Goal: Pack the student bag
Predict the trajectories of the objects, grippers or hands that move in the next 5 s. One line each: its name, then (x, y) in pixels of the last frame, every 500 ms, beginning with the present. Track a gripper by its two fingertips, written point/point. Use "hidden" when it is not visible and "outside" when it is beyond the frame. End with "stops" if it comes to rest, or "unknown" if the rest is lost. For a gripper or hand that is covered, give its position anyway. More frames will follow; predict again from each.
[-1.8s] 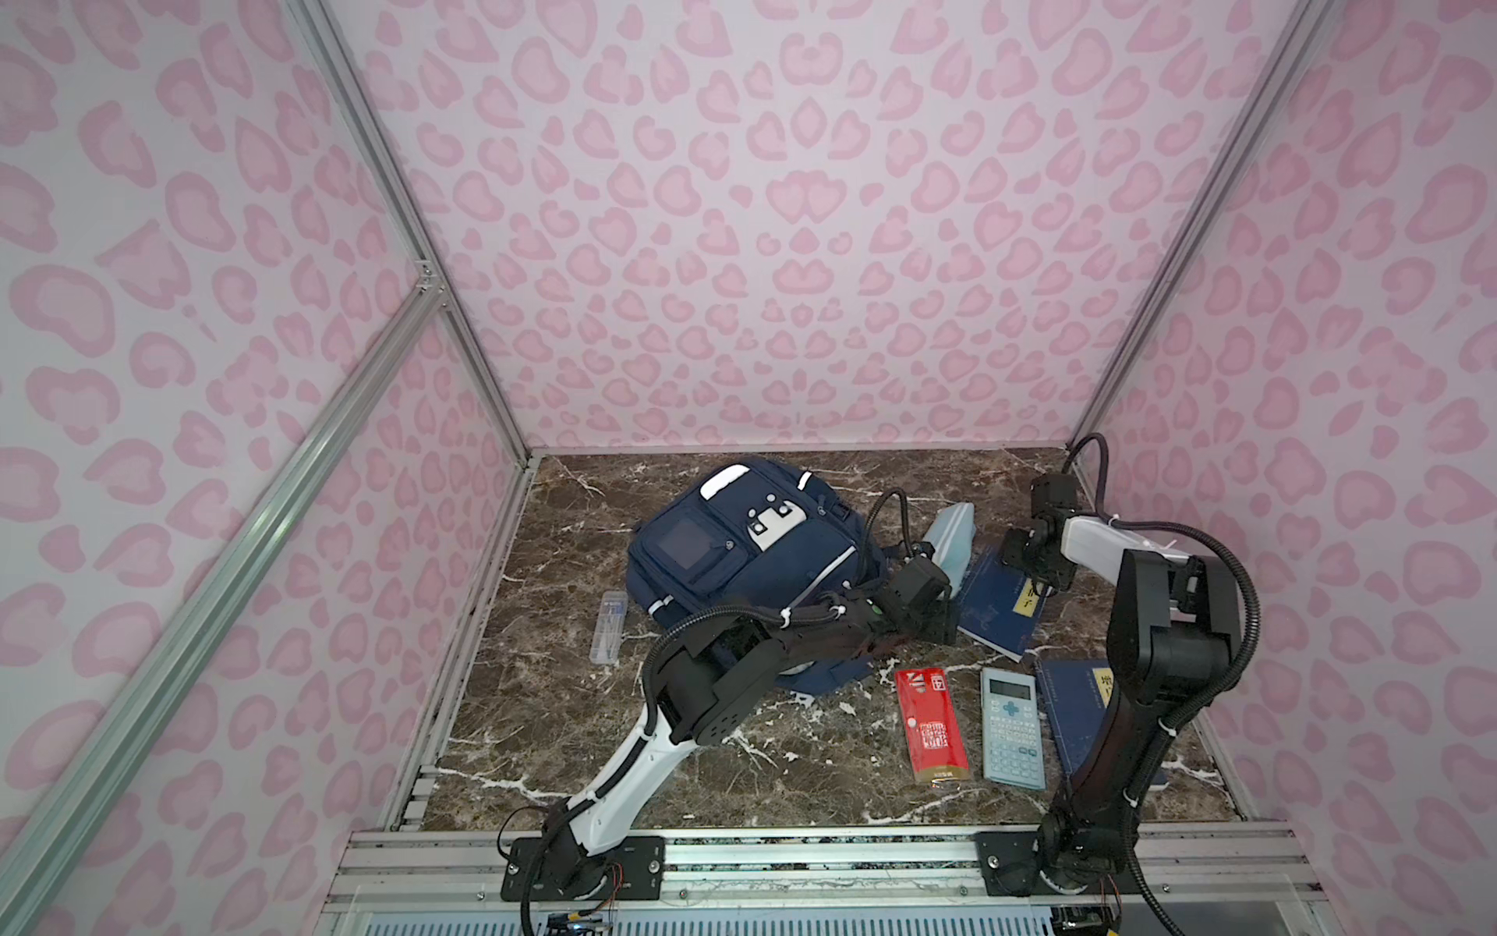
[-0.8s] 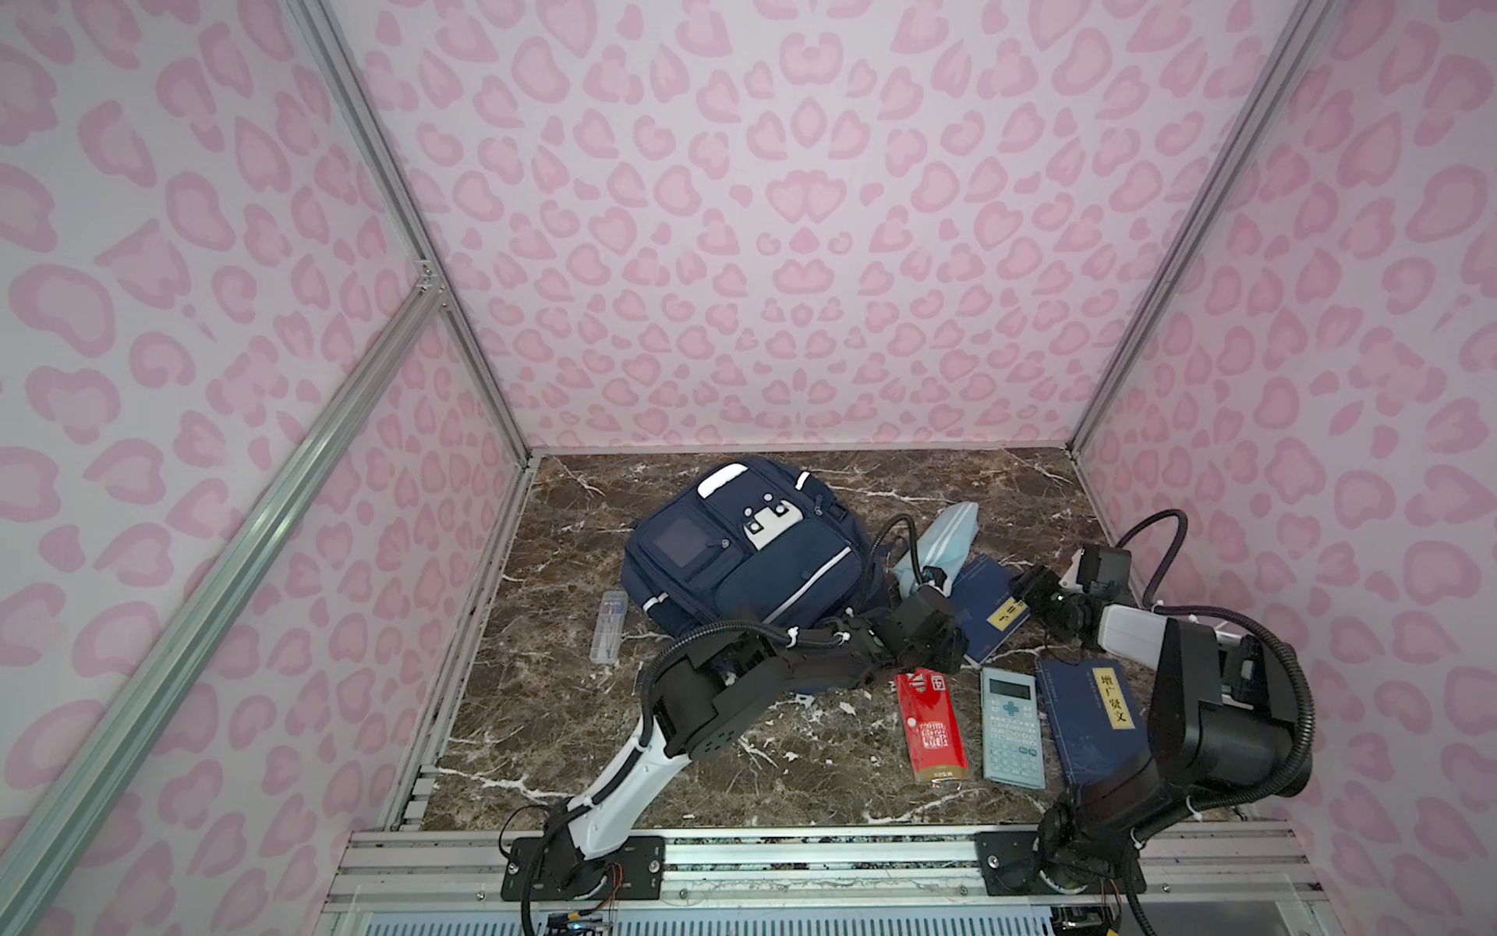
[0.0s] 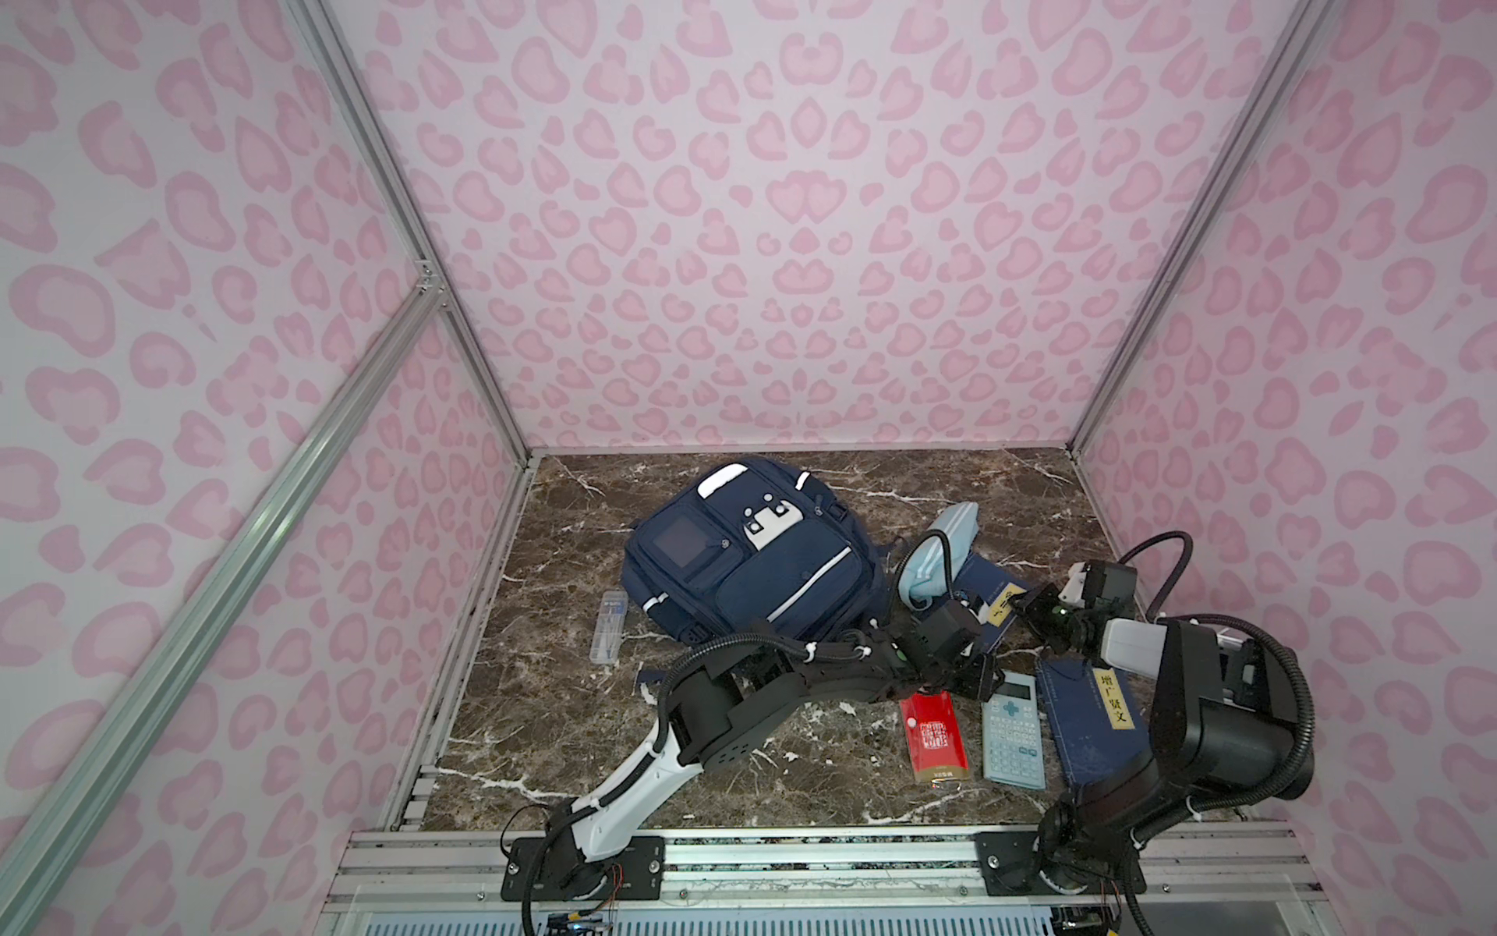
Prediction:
blue book with yellow label: (985, 601) (982, 613) (979, 606) (958, 596) (946, 586) (927, 571) (907, 555) (905, 554) (912, 561) (918, 568) (905, 599)
robot's left gripper: (975, 672)/(1003, 679) (936, 652)/(964, 657) (918, 633)/(954, 639) (912, 625)/(951, 632) (923, 619)/(925, 620) (903, 601)/(905, 601) (882, 592)/(884, 592) (874, 592)/(876, 593) (837, 581)/(860, 584) (793, 608)/(828, 624) (802, 593)/(804, 594)
robot's right gripper: (1008, 602)/(1017, 613) (1021, 612)/(1022, 612) (1022, 590)/(1023, 591) (994, 571)/(994, 572) (979, 557)/(980, 557) (928, 556)/(951, 567) (895, 555)/(902, 558) (904, 559)/(906, 561) (914, 559)/(915, 559) (929, 572)/(930, 573) (934, 603)/(935, 604)

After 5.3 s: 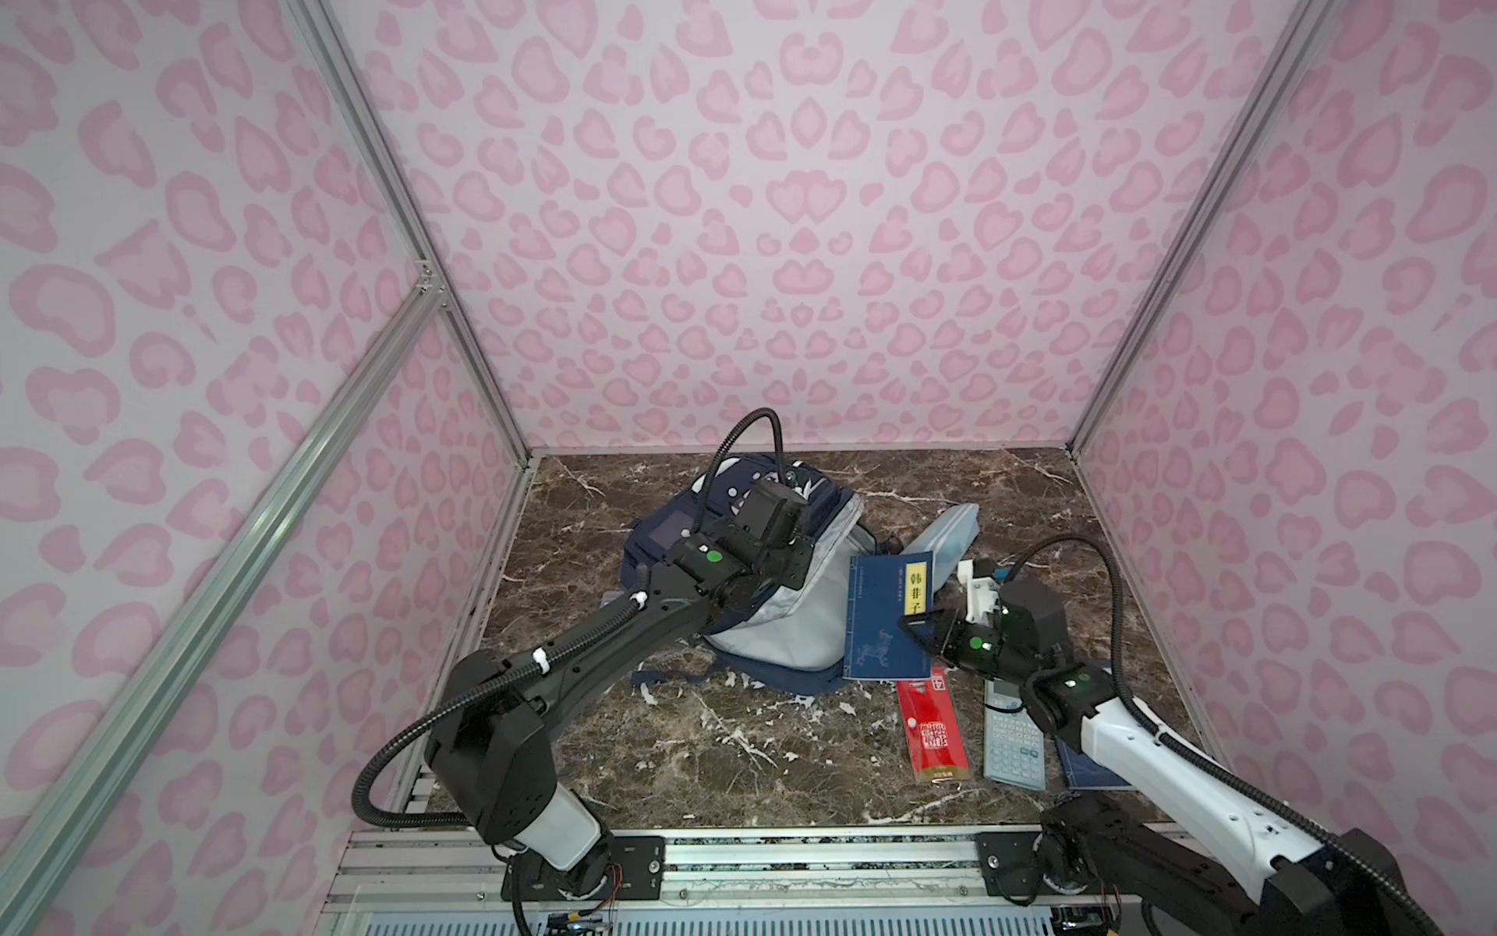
blue book with yellow label: (1099, 721) (1099, 721) (1099, 721) (1099, 721) (1099, 721) (1094, 720) (1093, 719) (1073, 675) (1050, 626) (1045, 605) (1048, 604)
robot's left gripper: (791, 543)/(794, 544) (787, 535)/(789, 535) (784, 551)/(786, 552) (785, 596)/(791, 597) (805, 606)/(861, 620) (821, 616)/(874, 630) (823, 618)/(875, 631) (827, 615)/(879, 628) (834, 608)/(885, 620) (913, 593)/(968, 607) (945, 621)/(1003, 637)
robot's right gripper: (897, 621)/(898, 622) (780, 570)/(781, 571) (775, 567)/(798, 582) (859, 613)/(906, 625) (1032, 631)/(1079, 681) (1094, 720)/(1125, 788) (1087, 721)/(1109, 788) (1060, 663)/(1080, 713) (993, 600)/(1018, 641) (1026, 568)/(1067, 610) (1043, 556)/(1082, 585)

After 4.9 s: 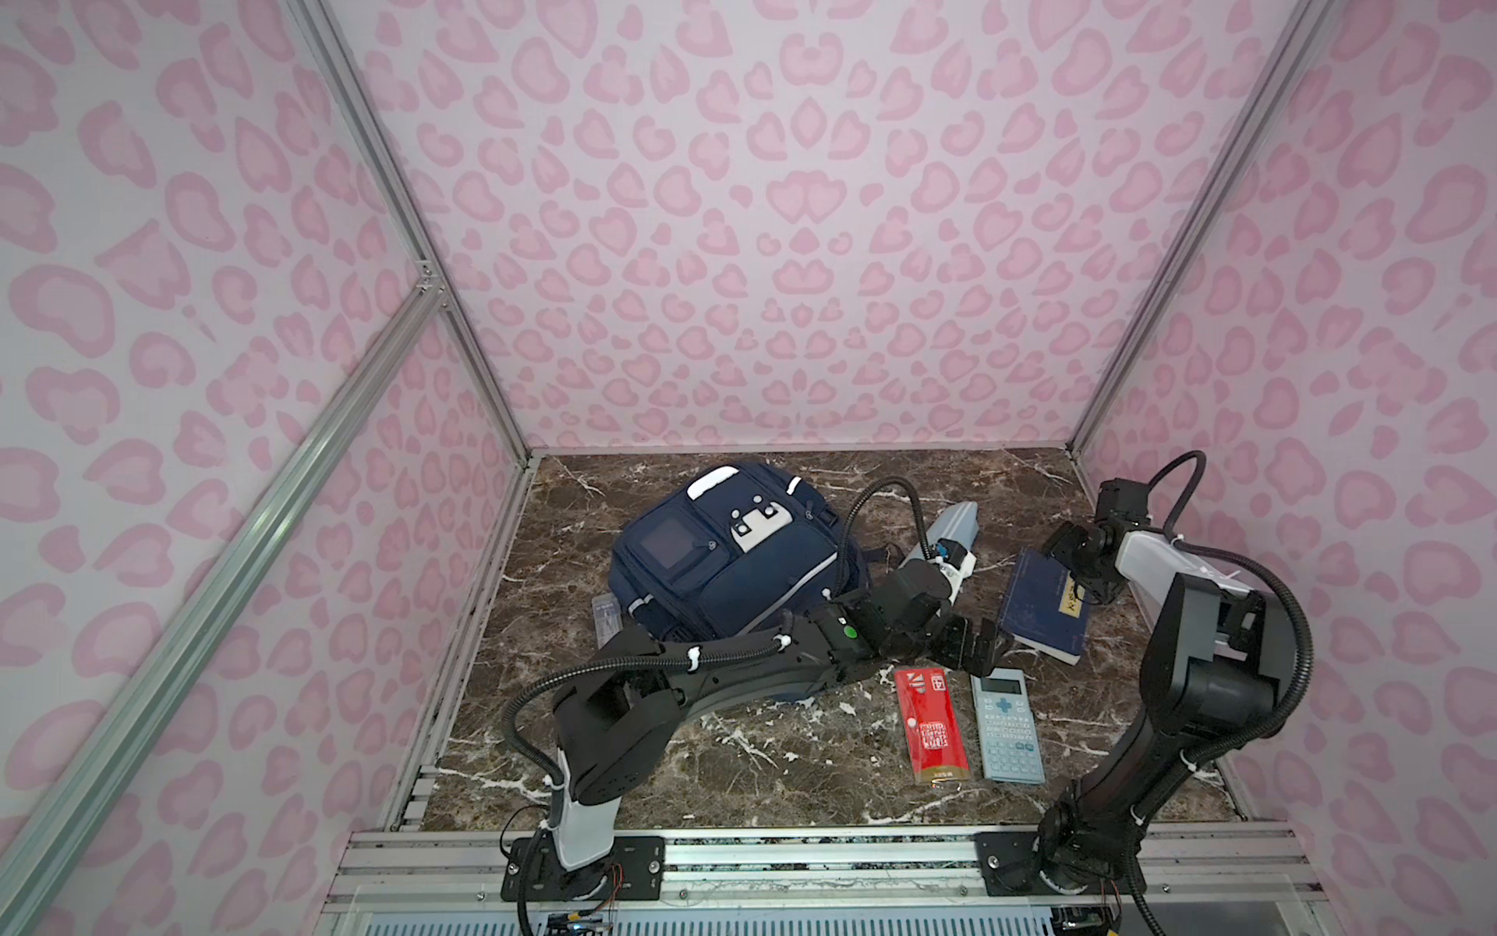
blue book with yellow label: (1048, 604) (1046, 605) (1046, 606) (1029, 599) (1000, 593) (998, 603) (997, 604) (995, 604) (989, 602) (981, 600) (976, 598)
robot's left gripper: (950, 620)/(1009, 637) (944, 635)/(996, 646) (948, 626)/(994, 633) (953, 623)/(1001, 631) (947, 605)/(991, 605) (962, 611)/(991, 603) (964, 615)/(988, 602) (962, 609)/(973, 604) (944, 603)/(970, 596) (942, 601)/(968, 594) (936, 594)/(961, 587)
robot's right gripper: (1050, 550)/(1089, 581) (1019, 573)/(1053, 589) (1000, 580)/(1038, 597) (1044, 581)/(1081, 606) (992, 577)/(1025, 591) (999, 580)/(1024, 592) (999, 575)/(1016, 584) (1002, 573)/(1015, 581) (996, 580)/(1011, 590) stops

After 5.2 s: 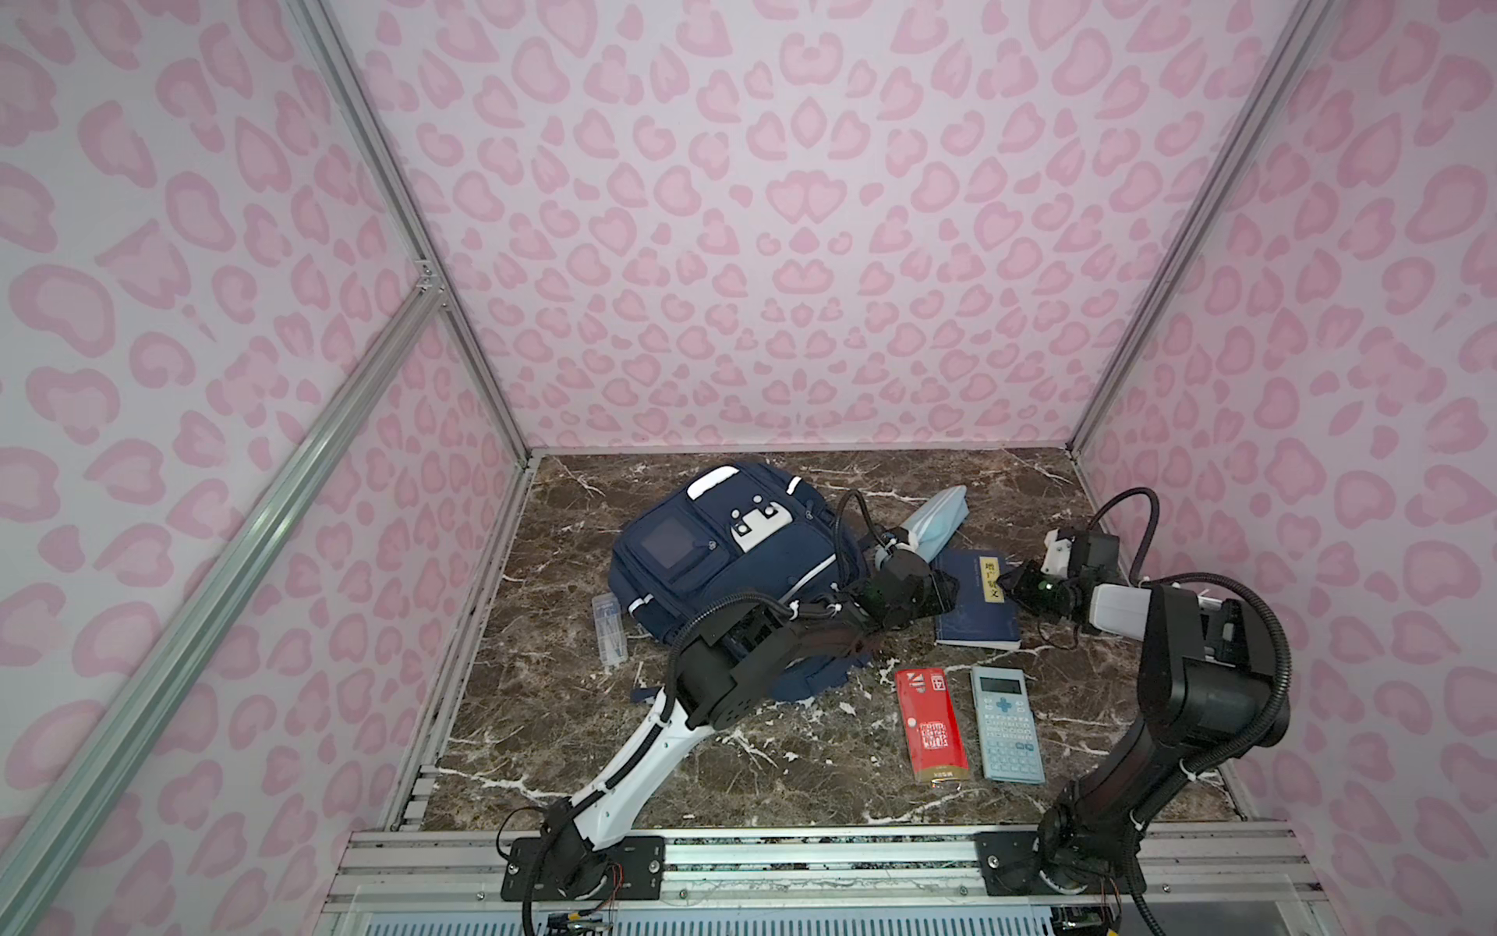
blue book with yellow label: (975, 597) (961, 604) (959, 604) (957, 608) (964, 594) (971, 590) (955, 567) (937, 547) (938, 547) (944, 552) (933, 562)
robot's left gripper: (935, 594)/(960, 587) (930, 589)/(955, 582) (928, 590)/(954, 583) (922, 602)/(952, 594) (928, 603)/(957, 594) (946, 599)/(949, 598) (947, 585)/(950, 584) (913, 544)/(915, 542) (895, 544)/(898, 543) (797, 573)/(833, 576) (770, 610)/(807, 629)
robot's right gripper: (992, 584)/(999, 589) (984, 593)/(997, 602) (992, 598)/(993, 599) (990, 586)/(990, 586) (991, 568)/(991, 568) (994, 567)/(994, 567) (982, 564)/(1003, 595) (941, 535)/(950, 553) (950, 536)/(950, 537) (981, 536)/(982, 537) (962, 543)/(963, 544)

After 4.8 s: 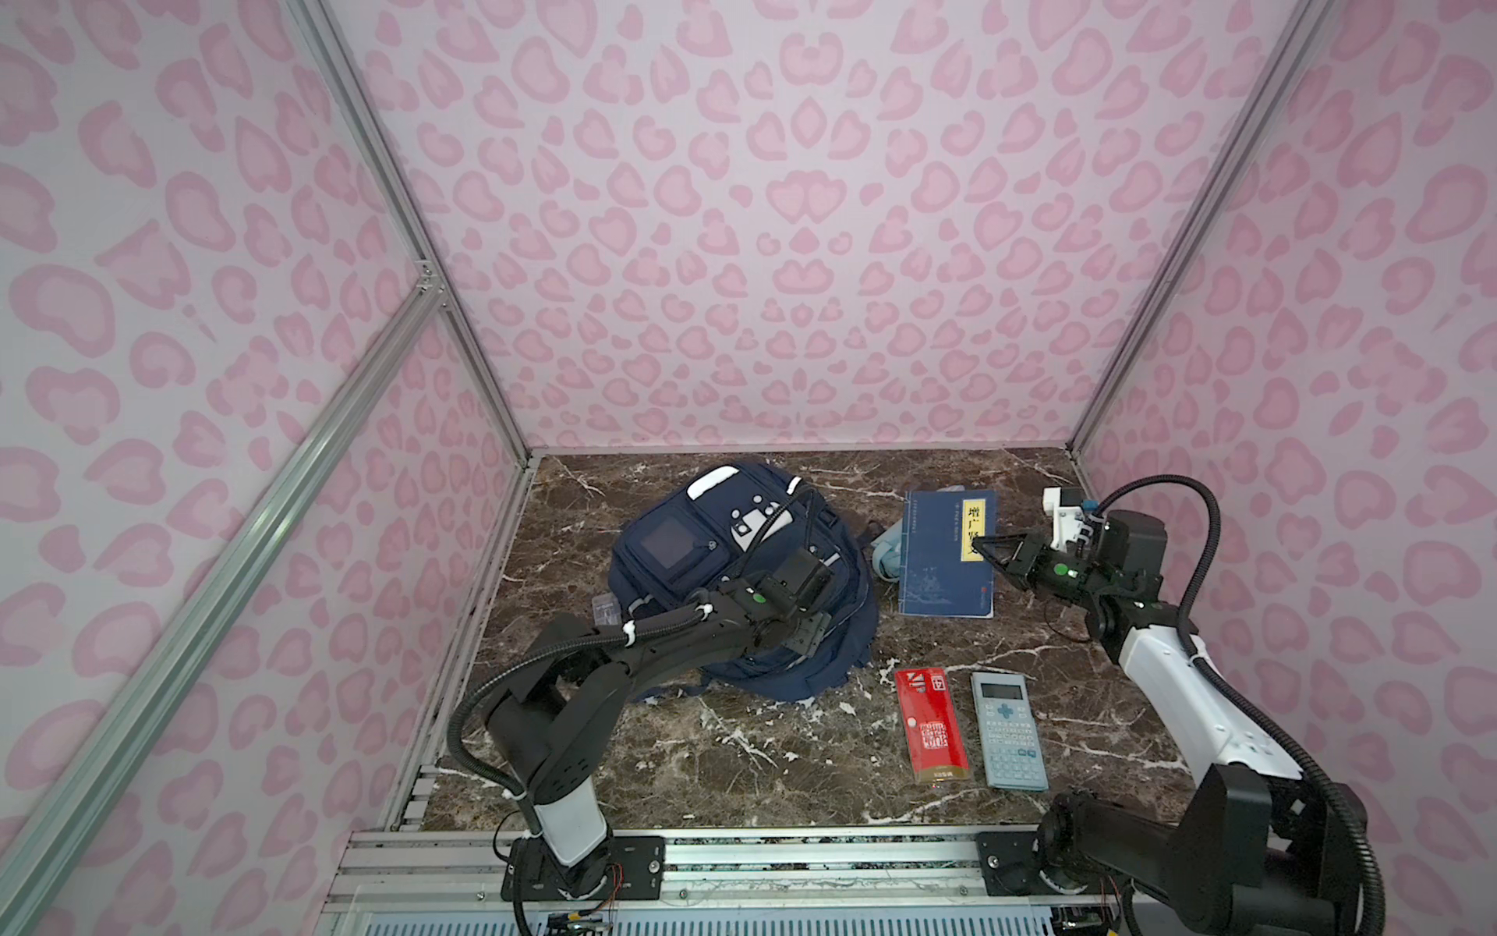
blue book with yellow label: (947, 555) (911, 572) (831, 583) hidden hidden hidden hidden hidden hidden hidden hidden
robot's left gripper: (770, 607)/(811, 625) (783, 580)/(785, 581) (768, 543)/(770, 543) (769, 544)/(772, 544) (779, 560)/(788, 560) (712, 577)/(752, 564) (652, 641)/(679, 617) (665, 623)/(679, 611) (678, 626)/(681, 623) (690, 614)/(691, 613) (694, 614)/(695, 613)
robot's right gripper: (972, 541)/(972, 542) (954, 567)/(955, 568) (848, 572)/(850, 573) (756, 547)/(770, 562) (819, 600)/(842, 609) (776, 704)/(816, 682) (710, 721)/(747, 697) (707, 715)/(739, 694) (704, 700)/(735, 681) (689, 655)/(717, 639) (708, 627)/(709, 626)

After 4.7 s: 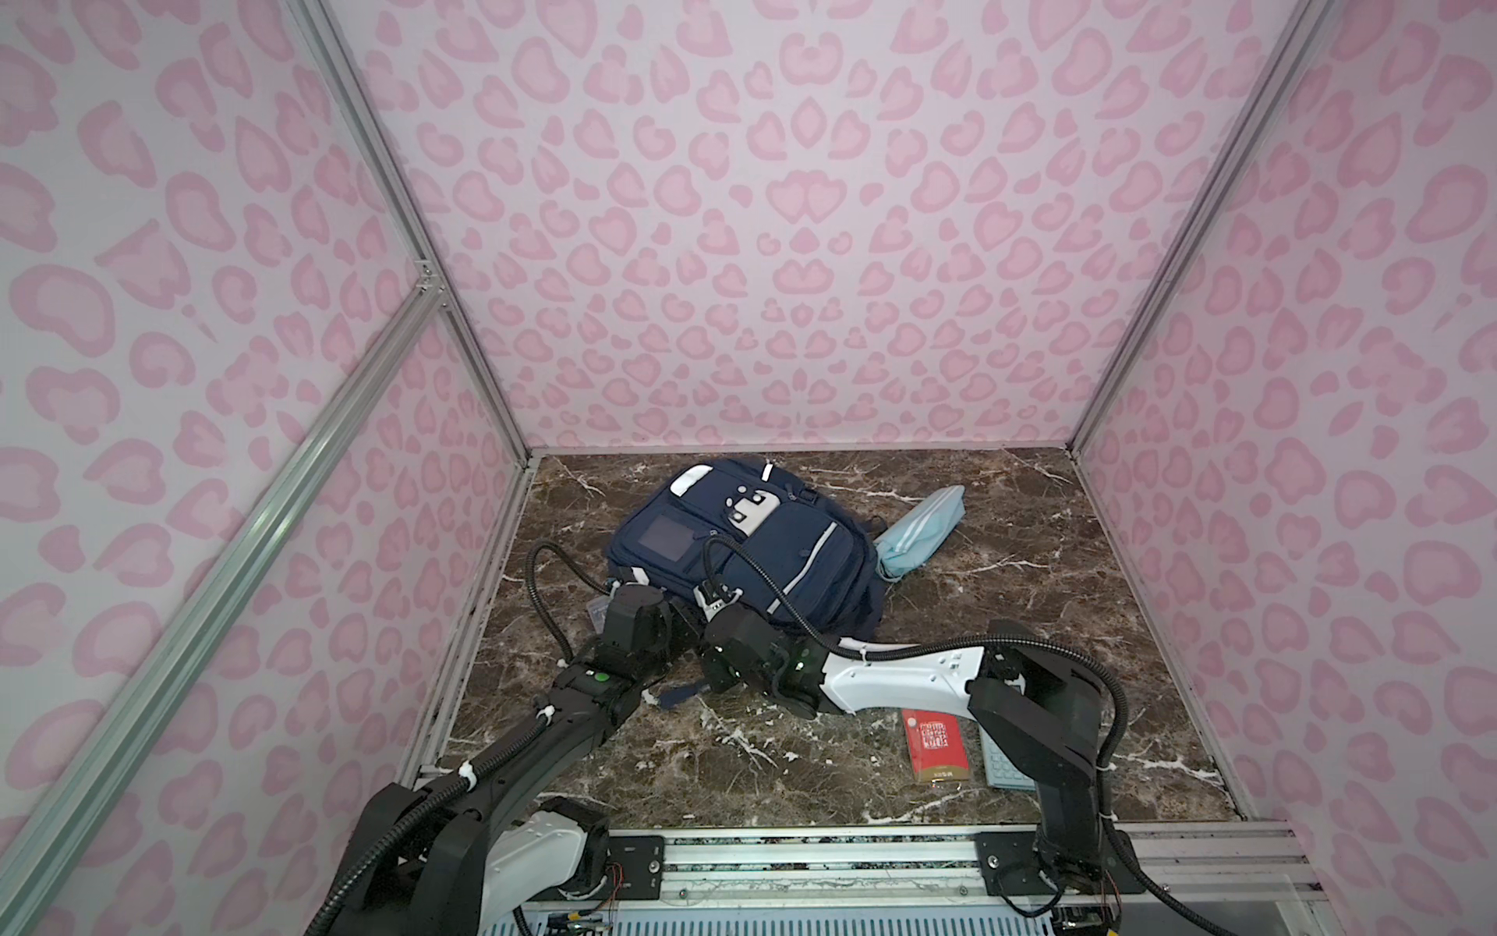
robot's left gripper: (694, 616)/(695, 615) (694, 614)/(695, 613) (679, 621)/(680, 619) (663, 583)/(678, 572) (678, 639)/(700, 619) (689, 660)/(706, 638) (674, 665)/(691, 641) (680, 684)/(692, 660) (685, 668)/(686, 666) stops
robot's right gripper: (695, 645)/(717, 633) (720, 637)/(721, 636) (808, 663)/(808, 663) (771, 691)/(771, 691) (707, 682)/(707, 682) (701, 693)/(701, 693) (710, 686)/(710, 686) (697, 696)/(697, 696) (731, 688)/(731, 688) (812, 667)/(812, 667) (848, 670)/(849, 670)

